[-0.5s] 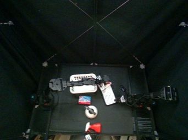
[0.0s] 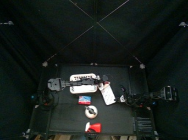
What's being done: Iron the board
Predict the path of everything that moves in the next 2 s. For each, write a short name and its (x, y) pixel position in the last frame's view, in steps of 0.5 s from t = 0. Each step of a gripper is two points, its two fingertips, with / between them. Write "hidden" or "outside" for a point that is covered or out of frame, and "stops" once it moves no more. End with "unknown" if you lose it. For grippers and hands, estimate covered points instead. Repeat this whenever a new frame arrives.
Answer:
red and white toy iron: (105, 84) (108, 95) stops
robot's left gripper: (105, 83)/(106, 85) (107, 93)/(108, 96) (108, 95)/(109, 98) stops

